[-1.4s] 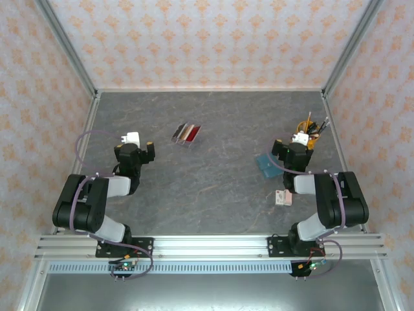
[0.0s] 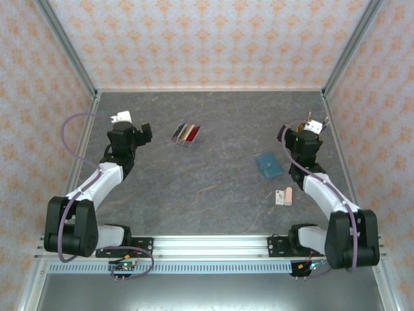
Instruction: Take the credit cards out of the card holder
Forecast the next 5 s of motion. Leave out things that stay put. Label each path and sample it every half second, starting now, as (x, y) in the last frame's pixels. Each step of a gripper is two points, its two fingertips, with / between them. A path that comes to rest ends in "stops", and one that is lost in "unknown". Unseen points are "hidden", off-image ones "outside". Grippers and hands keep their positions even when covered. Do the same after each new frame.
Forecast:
blue card holder: (269, 165) (269, 165) (269, 165) (270, 165) (261, 172) (252, 181) (250, 185) (244, 184) (222, 181) (219, 182) (218, 183)
clear card stand with cards: (186, 135) (187, 135) (188, 135) (196, 135) (201, 135) stops
robot's left gripper: (120, 131)/(143, 126) (152, 133)/(170, 124) (170, 137)/(186, 129) (185, 145)/(200, 138) (184, 141)/(200, 135) (169, 147)/(187, 140) (170, 156)/(188, 148) (182, 162)/(197, 155) (191, 175)/(201, 170) (203, 179)/(209, 175) (207, 179)/(213, 175)
robot's right gripper: (288, 128)/(310, 137) (270, 138)/(288, 150) (252, 149)/(270, 161) (263, 153)/(281, 163) (257, 155)/(274, 161) (222, 173)/(239, 172) (252, 178)/(267, 185) (249, 178)/(259, 184) (218, 173)/(227, 175) (222, 173)/(231, 175) (221, 177)/(227, 179)

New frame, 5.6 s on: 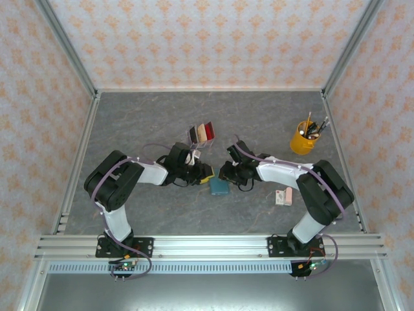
blue card holder: (219, 181) (219, 180) (219, 179) (219, 179) (219, 180) (216, 181) (212, 182) (202, 179) (204, 173) (207, 173) (209, 174)
robot's left gripper: (212, 178)/(215, 175) (212, 175)/(214, 174) (212, 174)/(213, 173) (212, 175)/(213, 174) (212, 175)/(213, 175) (206, 179)/(213, 175) (187, 168)/(204, 160) (163, 171)/(179, 158) (170, 175)/(186, 163) (190, 174)/(199, 167) (195, 170)/(203, 164)
robot's right gripper: (222, 177)/(228, 179) (221, 173)/(229, 175) (218, 178)/(225, 179) (219, 177)/(225, 178) (232, 175)/(236, 176) (231, 177)/(236, 178) (223, 171)/(225, 171) (200, 163)/(202, 163) (225, 159)/(227, 159) (230, 165)/(232, 165) (230, 167)/(232, 167)

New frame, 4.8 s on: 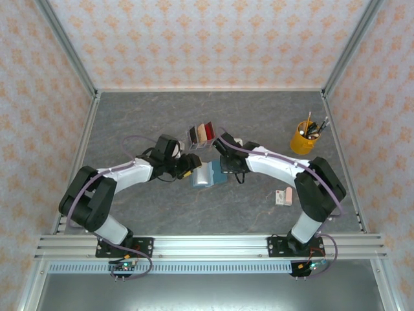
robot's left gripper: (193, 171)/(201, 165) (196, 171)/(204, 166) (201, 173)/(210, 167) (209, 175)/(216, 169) (215, 173)/(222, 168) (220, 173)/(227, 168) (221, 173)/(226, 169) (221, 173)/(224, 171) (208, 165)/(212, 163) (192, 169)/(200, 165) (194, 173)/(202, 170)
robot's right gripper: (230, 166)/(232, 166) (230, 167)/(232, 167) (229, 168)/(231, 168) (230, 172)/(232, 172) (231, 169)/(237, 170) (234, 166)/(243, 168) (227, 168)/(232, 169) (226, 174)/(227, 175) stops

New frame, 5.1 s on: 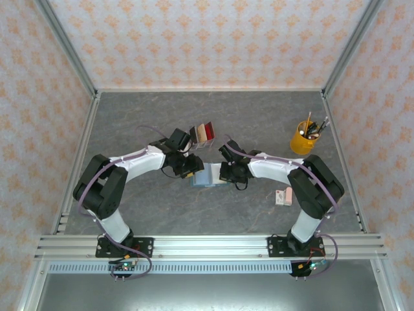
robot's left gripper: (194, 173)/(202, 170) (196, 175)/(202, 173) (202, 173)/(207, 171) (213, 170)/(219, 167) (219, 170)/(224, 168) (220, 171)/(222, 170) (201, 160)/(207, 157) (194, 171)/(202, 167) (194, 173)/(202, 170) (197, 173)/(204, 170) (205, 168)/(211, 165)

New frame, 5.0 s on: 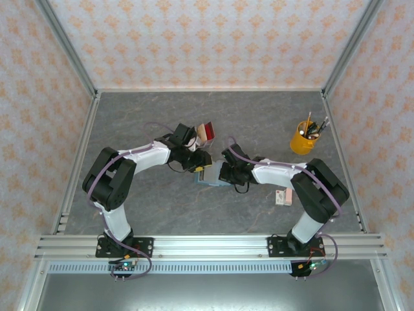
orange card with black stripe: (209, 172) (215, 171) (220, 173) (221, 174) (221, 174) (221, 174) (222, 173) (222, 173) (221, 173) (220, 172) (213, 166)
robot's left gripper: (205, 168)/(211, 165) (211, 171)/(217, 168) (216, 170)/(222, 168) (220, 169)/(225, 167) (212, 162)/(218, 159) (210, 167)/(216, 164) (211, 172)/(216, 170) (214, 172)/(218, 170) (215, 172)/(217, 171) (216, 170)/(216, 170) (210, 168)/(210, 168)
robot's right gripper: (224, 176)/(224, 177) (224, 176)/(224, 177) (226, 176)/(227, 177) (232, 174)/(233, 175) (227, 170)/(228, 170) stops

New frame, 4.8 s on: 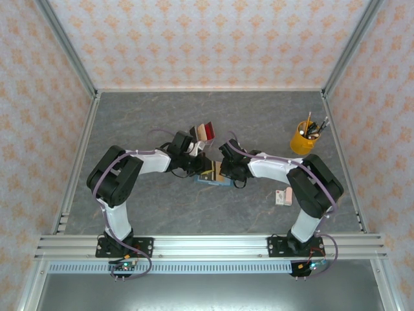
orange card with black stripe: (219, 171) (205, 158) (198, 143) (200, 134) (201, 129) (201, 130) stops
robot's left gripper: (213, 170)/(214, 169) (199, 161)/(199, 161) (193, 142)/(194, 142) (195, 132)/(195, 132) (176, 141)/(185, 133) (139, 153)/(162, 144) (135, 155)/(158, 147) (136, 155)/(159, 147) (140, 157)/(162, 150) (149, 159)/(170, 151) (160, 163)/(180, 154)
robot's right gripper: (226, 172)/(228, 173) (224, 172)/(227, 173) (210, 142)/(219, 149) (204, 133)/(206, 137) (208, 131)/(208, 131) (205, 132)/(205, 132) (203, 129)/(203, 129) (202, 130)/(206, 130) (210, 133)/(219, 134) (211, 167)/(218, 169) (208, 169)/(214, 171)

